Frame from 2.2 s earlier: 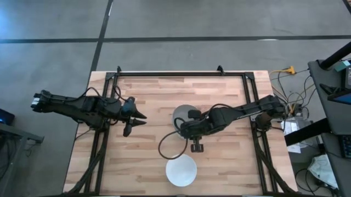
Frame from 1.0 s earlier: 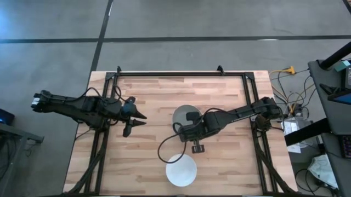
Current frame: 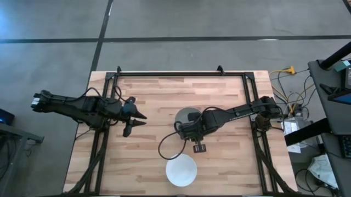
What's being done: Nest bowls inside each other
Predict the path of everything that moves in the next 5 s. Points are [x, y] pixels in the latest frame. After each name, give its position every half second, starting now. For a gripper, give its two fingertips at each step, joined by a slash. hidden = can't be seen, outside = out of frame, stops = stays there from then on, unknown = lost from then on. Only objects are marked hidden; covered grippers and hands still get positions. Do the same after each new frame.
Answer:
white bowl: [181, 170] [181, 170] [181, 170] [181, 170] [181, 170] [181, 170] [180, 170] [178, 172] [179, 177] [188, 160] [195, 129]
robot's left gripper: [147, 119]/[147, 123] [147, 118]/[147, 123] [147, 119]/[147, 123] [149, 121]/[149, 124] [158, 150]/[158, 153] [162, 161]/[163, 164] [161, 162]/[161, 165] [157, 161]/[156, 164] [154, 159]/[153, 163] stops
robot's right gripper: [192, 137]/[192, 136] [192, 138]/[192, 134] [200, 128]/[200, 125] [213, 125]/[213, 123] [214, 150]/[213, 149] [205, 159]/[205, 158] [193, 167]/[195, 165] [189, 169]/[192, 167] [189, 171]/[189, 171] [199, 152]/[199, 152] [205, 118]/[205, 118]

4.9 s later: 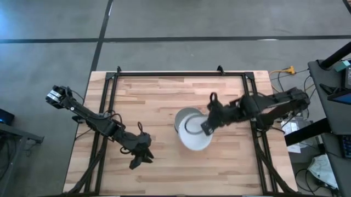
white bowl: [195, 132] [193, 119] [192, 120] [190, 121] stops
robot's left gripper: [154, 159]/[153, 163] [158, 151]/[157, 154] [159, 148]/[159, 152] [159, 148]/[159, 152] [159, 148]/[159, 152] [159, 148]/[159, 152] [159, 148]/[159, 152] [160, 146]/[160, 149] [165, 140]/[165, 144] stops
robot's right gripper: [206, 123]/[206, 123] [202, 110]/[202, 110] [200, 109]/[200, 109] [196, 110]/[196, 110] [197, 111]/[197, 111] [197, 112]/[197, 112] [197, 113]/[197, 111] [195, 110]/[196, 107] [196, 110]/[197, 109] stops

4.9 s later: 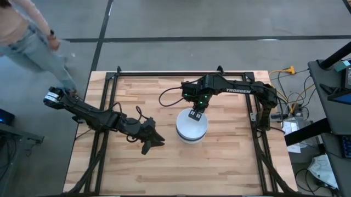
robot's left gripper: [165, 141]/[165, 144] [165, 141]/[165, 144] [166, 139]/[166, 143] [173, 121]/[173, 125] [182, 122]/[182, 126] [184, 124]/[184, 127] [183, 124]/[183, 127] [180, 118]/[180, 121] [165, 120]/[166, 124] [167, 126]/[168, 129] [167, 126]/[167, 129]
robot's right gripper: [198, 111]/[198, 111] [197, 112]/[199, 110] [197, 108]/[199, 105] [197, 110]/[198, 108] [199, 117]/[199, 116] [200, 120]/[200, 119] [200, 119]/[200, 118] [202, 114]/[202, 113] [214, 123]/[214, 122] [212, 133]/[213, 132] [204, 131]/[205, 130]

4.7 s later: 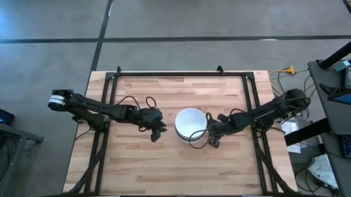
gray bowl: [190, 125] [188, 125] [185, 124] stops
white bowl: [191, 123] [188, 123] [185, 123] stops
dark-rimmed bowl: [190, 128] [188, 128] [185, 128] stops
robot's left gripper: [167, 126]/[168, 130] [166, 126]/[167, 129] [166, 126]/[167, 129] [164, 122]/[165, 125] [166, 120]/[166, 124] [166, 120]/[167, 124] [169, 119]/[170, 123] [172, 127]/[172, 127] [169, 122]/[168, 123] [152, 100]/[152, 100] [118, 80]/[118, 80]
robot's right gripper: [210, 134]/[211, 133] [201, 131]/[201, 130] [199, 131]/[199, 130] [206, 115]/[207, 114] [196, 117]/[197, 116] [194, 120]/[194, 119] [194, 120]/[194, 119] [195, 121]/[196, 120] [194, 121]/[195, 120] [214, 97]/[213, 97] [265, 69]/[265, 69]

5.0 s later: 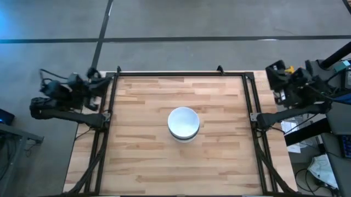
robot's left gripper: [118, 80]/[118, 80] [118, 87]/[118, 87] [113, 86]/[113, 86] [127, 95]/[127, 96] [137, 106]/[137, 106] [138, 108]/[138, 108] [139, 111]/[139, 112] [140, 114]/[140, 114] [143, 118]/[143, 118] stops
robot's right gripper: [265, 69]/[265, 69] [266, 77]/[266, 77] [268, 76]/[268, 76] [249, 90]/[249, 90] [238, 95]/[238, 95] [237, 92]/[237, 92] [229, 100]/[229, 100] [223, 108]/[223, 108] stops

